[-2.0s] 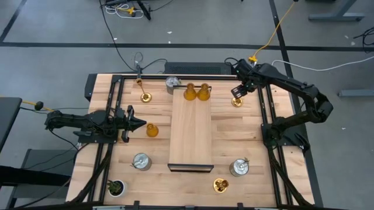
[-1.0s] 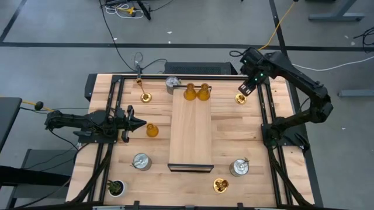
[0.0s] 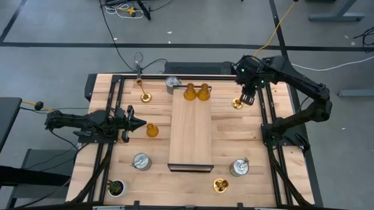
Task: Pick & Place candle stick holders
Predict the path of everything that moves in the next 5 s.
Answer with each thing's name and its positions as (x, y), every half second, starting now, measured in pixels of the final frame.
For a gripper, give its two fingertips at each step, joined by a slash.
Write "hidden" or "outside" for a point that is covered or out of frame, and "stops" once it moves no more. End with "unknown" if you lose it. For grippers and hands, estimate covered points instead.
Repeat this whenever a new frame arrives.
gold candlestick holder: (240, 98) (235, 108) (234, 114) (217, 112) (206, 109) (201, 109) (198, 113) (200, 114) (203, 114) (197, 113) (195, 113)
robot's right gripper: (243, 93)/(245, 87) (238, 103)/(238, 98) (237, 109)/(237, 103) (221, 104)/(222, 98) (214, 102)/(215, 96) (207, 103)/(207, 97) (204, 109)/(203, 102) (206, 110)/(205, 103) (208, 109)/(207, 103) (203, 108)/(202, 101) (200, 108)/(200, 101)

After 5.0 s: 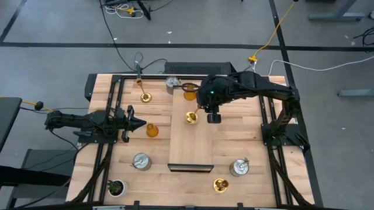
gold candlestick holder: (195, 113) (194, 113) (198, 107) stops
robot's right gripper: (200, 108)/(200, 101) (199, 108)/(199, 102) (201, 103)/(201, 96) (201, 101)/(202, 94) (199, 101)/(200, 94) (198, 102)/(199, 93) (198, 104)/(199, 90) (208, 104)/(209, 88) (214, 121)/(212, 106) (218, 142)/(214, 126) (218, 157)/(213, 141)

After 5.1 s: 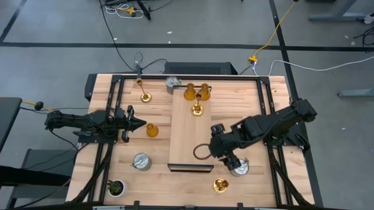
robot's right gripper: (219, 160)/(212, 145) (232, 182)/(220, 167) (240, 200)/(226, 187) (233, 199)/(220, 186) (230, 191)/(219, 179) (229, 190)/(220, 180) (227, 190)/(220, 183) (226, 189)/(221, 183) (227, 190)/(222, 184) (225, 190)/(220, 184) (225, 183)/(219, 176)

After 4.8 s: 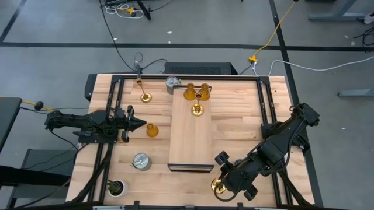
gold candlestick holder: (221, 184) (218, 176) (216, 167) (216, 157) (211, 141) (206, 124) (204, 120) (205, 120) (205, 118) stops
robot's right gripper: (225, 187)/(220, 180) (223, 178)/(217, 170) (219, 167)/(214, 159) (218, 157)/(215, 149) (214, 141)/(211, 132) (204, 121)/(204, 113) (204, 113)/(205, 106) (204, 116)/(204, 109) (203, 114)/(204, 107) stops

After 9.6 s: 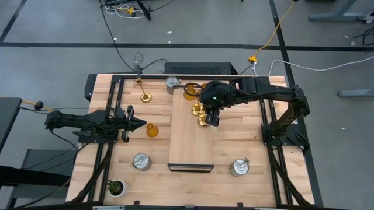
robot's right gripper: (203, 109)/(204, 103) (201, 110)/(202, 103) (202, 111)/(203, 104) (200, 110)/(201, 104) (199, 110)/(200, 104) (196, 107)/(198, 99) (205, 100)/(208, 87) (218, 96)/(221, 87) (223, 106)/(224, 102) (221, 113)/(221, 112) (217, 118)/(217, 118)

